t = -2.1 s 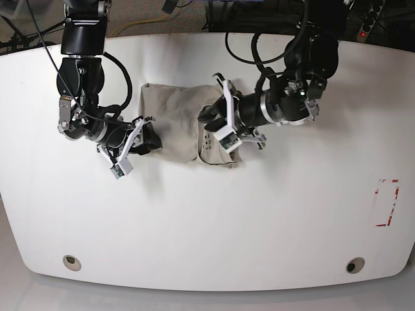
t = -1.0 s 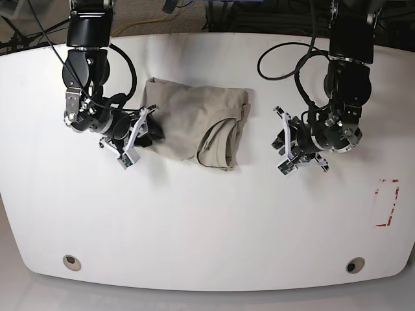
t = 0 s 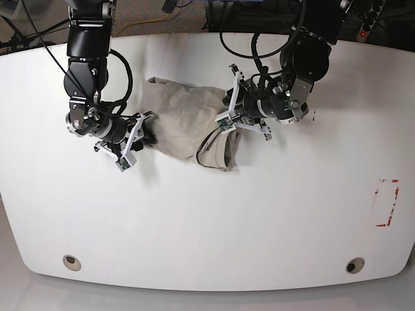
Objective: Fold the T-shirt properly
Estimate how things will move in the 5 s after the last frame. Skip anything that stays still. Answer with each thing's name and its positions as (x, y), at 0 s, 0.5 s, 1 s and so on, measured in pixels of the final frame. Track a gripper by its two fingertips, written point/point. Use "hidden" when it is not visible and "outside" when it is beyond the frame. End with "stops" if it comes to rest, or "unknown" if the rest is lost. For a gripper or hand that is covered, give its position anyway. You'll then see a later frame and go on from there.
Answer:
beige T-shirt: (193, 122) (219, 130) (242, 135) (252, 133) (252, 132) (254, 132) (257, 135) (256, 135) (256, 136) (257, 137) (275, 146)
robot's left gripper: (227, 114)/(224, 107) (254, 151)/(250, 146) (279, 184)/(275, 177) (267, 146)/(263, 139) (292, 121)/(288, 115) (285, 113)/(280, 108) (284, 106)/(279, 101) (285, 106)/(280, 101) (299, 149)/(286, 137) (271, 174)/(244, 167) (274, 152)/(250, 148)
robot's right gripper: (150, 143)/(142, 147) (164, 124)/(155, 130) (223, 108)/(215, 116) (202, 127)/(193, 134) (213, 155)/(204, 162) (242, 143)/(233, 150) (240, 159)/(232, 165) (230, 194)/(221, 199) (190, 182)/(181, 187) (166, 172)/(156, 175) (168, 169)/(159, 173)

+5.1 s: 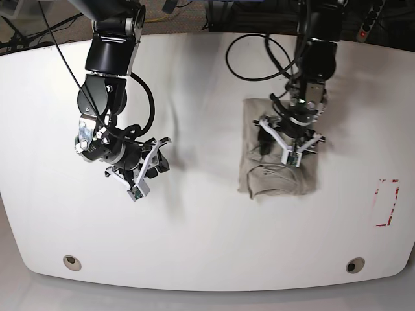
beige T-shirt: (279, 148) (354, 122) (414, 100) stops
robot's left gripper: (290, 152)/(266, 147) (386, 134)/(366, 124) outside outside/(397, 141) (356, 169)/(331, 164) (322, 101)/(296, 94) (319, 16)/(294, 7) outside outside (309, 3)/(290, 1) (303, 13)/(284, 12)
robot's right gripper: (166, 170)/(157, 174) (167, 170)/(157, 174) (170, 166)/(160, 171) (156, 173)/(146, 178) (132, 159)/(120, 163) (120, 96)/(109, 99) (127, 23)/(117, 25) outside outside (153, 1)/(145, 1) (154, 7)/(146, 7)

